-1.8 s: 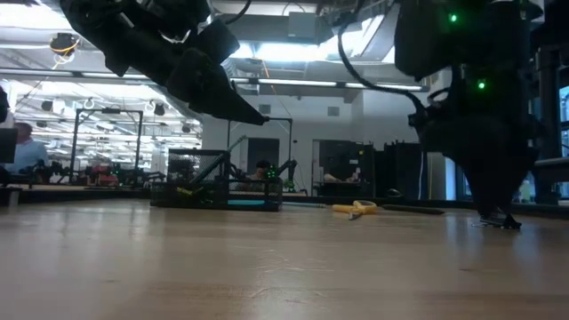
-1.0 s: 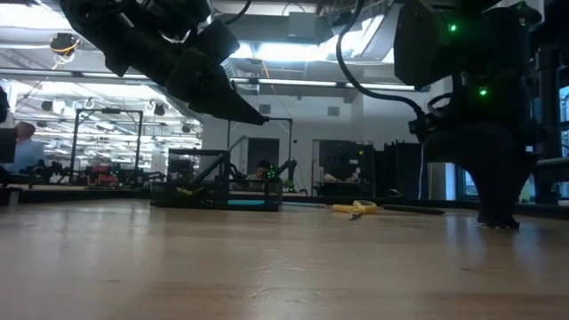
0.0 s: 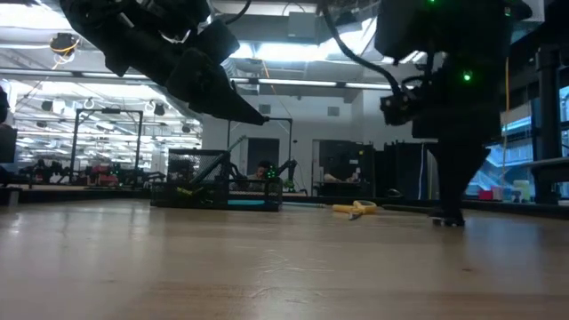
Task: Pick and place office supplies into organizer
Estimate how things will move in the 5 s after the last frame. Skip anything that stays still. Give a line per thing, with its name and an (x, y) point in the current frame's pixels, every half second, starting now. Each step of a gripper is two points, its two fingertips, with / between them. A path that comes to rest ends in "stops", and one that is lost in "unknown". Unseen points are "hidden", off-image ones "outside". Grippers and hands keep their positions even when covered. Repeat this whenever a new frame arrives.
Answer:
black binder clip: (447, 218) (439, 217) (433, 216) (433, 216) (433, 216) (429, 215) (422, 215) (377, 178) (283, 143) (233, 128) (213, 142)
robot's left gripper: (263, 122)/(262, 121) (262, 124)/(260, 123) (261, 125)/(260, 124) (261, 125)/(260, 124) (260, 127)/(258, 127) (260, 127)/(258, 127) (260, 127)/(258, 127) (259, 128)/(258, 128) (231, 134)/(229, 134) (192, 165)/(190, 167) (190, 156)/(188, 158)
robot's right gripper: (446, 209)/(448, 207) (397, 179)/(397, 179) (417, 183)/(421, 181) (418, 184)/(424, 182) (429, 212)/(433, 206) (430, 210)/(431, 208) (426, 207)/(426, 206) (378, 181)/(378, 181) (278, 137)/(278, 137) (238, 113)/(238, 113) (221, 141)/(221, 141)

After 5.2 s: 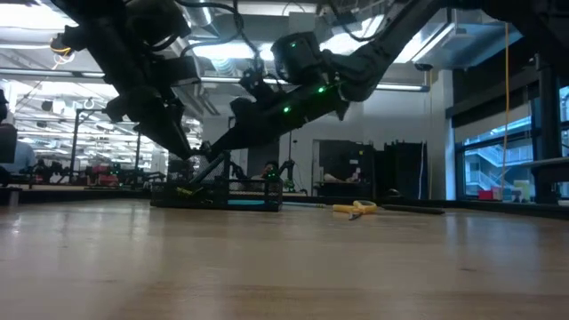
black binder clip: (206, 150) (201, 168) (197, 185) (197, 194) stops
robot's right gripper: (215, 146)/(215, 146) (206, 165)/(206, 165) (212, 175)/(212, 175) (209, 174)/(214, 173) (267, 158)/(270, 158) (303, 166)/(308, 167) (307, 175)/(312, 176) (311, 178)/(316, 178) (310, 177)/(316, 178) (309, 178)/(318, 179) (311, 188)/(320, 188)

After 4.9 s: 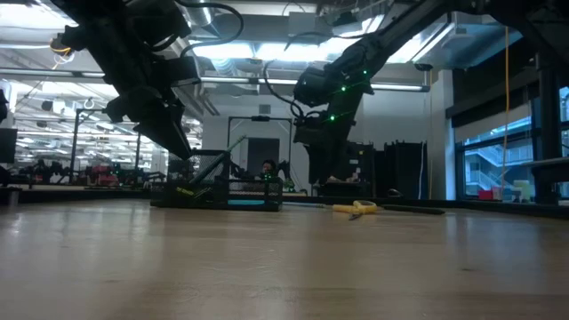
robot's right gripper: (311, 182)/(319, 183) (315, 202)/(322, 202) (317, 213)/(325, 212) (324, 215)/(327, 214) (326, 214)/(327, 214) (335, 204)/(336, 204) (337, 205)/(338, 205) (341, 211)/(342, 210) (338, 208)/(339, 208) (329, 203)/(331, 203) (325, 202)/(329, 200)

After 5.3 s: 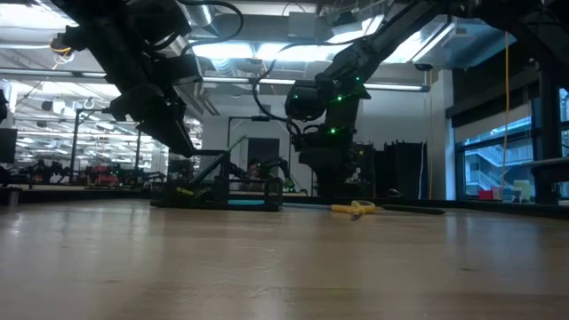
light blue pen: (306, 206) (304, 206) (303, 206) (311, 207) (323, 208) (339, 210) (339, 214) (294, 217) (240, 214) stops
yellow-handled scissors: (355, 210) (355, 210) (355, 211) (368, 212) (382, 214) (390, 216) (393, 218) (398, 220) stops
robot's left gripper: (193, 155)/(191, 156) (193, 155)/(191, 156) (193, 155)/(191, 156) (193, 155)/(191, 156) (193, 155)/(191, 156) (194, 154)/(192, 155) (197, 152)/(196, 153) (194, 152)/(190, 152) (182, 184)/(175, 184) (164, 215)/(158, 215) (174, 209)/(167, 211)
robot's right gripper: (322, 202)/(328, 200) (325, 209)/(332, 207) (329, 211)/(331, 211) (347, 218)/(348, 218) (371, 229)/(372, 228) (408, 230)/(409, 229) (421, 233)/(419, 232) (367, 227)/(366, 227) (311, 218)/(310, 218) stops

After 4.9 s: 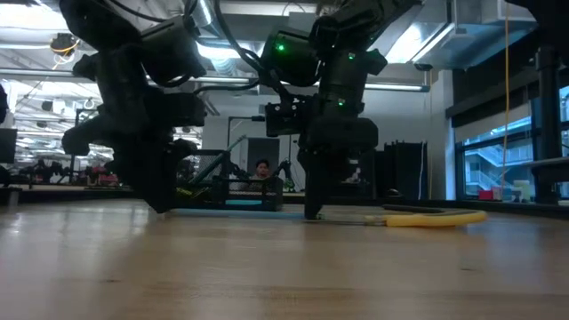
robot's left gripper: (171, 211)/(164, 212) (174, 210)/(168, 210) (174, 210)/(162, 212) (176, 209)/(167, 210) (171, 219)/(164, 221) (166, 223)/(163, 224) (161, 225)/(159, 225) (158, 226)/(157, 226) (155, 227)/(155, 227) stops

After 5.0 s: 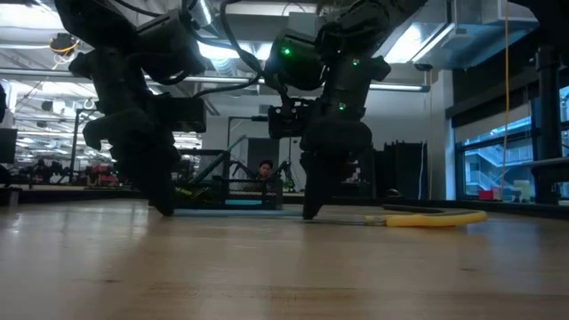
light blue pen: (241, 213) (240, 213) (252, 186) (261, 158) (250, 138) (238, 118) (231, 145) (226, 148) (219, 152) (214, 156) (214, 156)
robot's left gripper: (154, 228)/(154, 228) (161, 216)/(160, 217) (178, 157)/(172, 157) (157, 149)/(151, 148) (142, 157)/(135, 157) stops
robot's right gripper: (314, 227)/(313, 226) (310, 220)/(310, 219) (317, 202)/(317, 202) (318, 144)/(318, 143) (302, 102)/(301, 100) (280, 99)/(279, 97) (270, 122)/(268, 120) (261, 130)/(260, 127) (261, 130)/(260, 127) (262, 132)/(257, 125) (262, 116)/(259, 109)

